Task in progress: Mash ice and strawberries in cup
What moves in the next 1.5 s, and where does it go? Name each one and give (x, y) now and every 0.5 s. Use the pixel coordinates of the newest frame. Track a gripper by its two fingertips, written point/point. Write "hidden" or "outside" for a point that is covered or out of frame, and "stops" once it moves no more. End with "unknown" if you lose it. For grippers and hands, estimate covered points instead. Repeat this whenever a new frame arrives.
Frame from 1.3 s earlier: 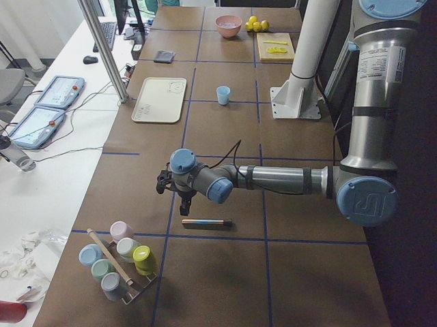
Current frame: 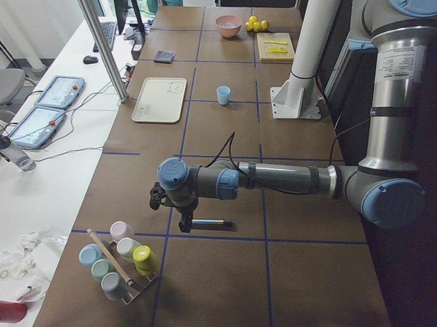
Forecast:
robot's left gripper: (190, 228)/(195, 204) (194, 242)/(198, 217) (196, 245)/(200, 220) (196, 245)/(200, 220)

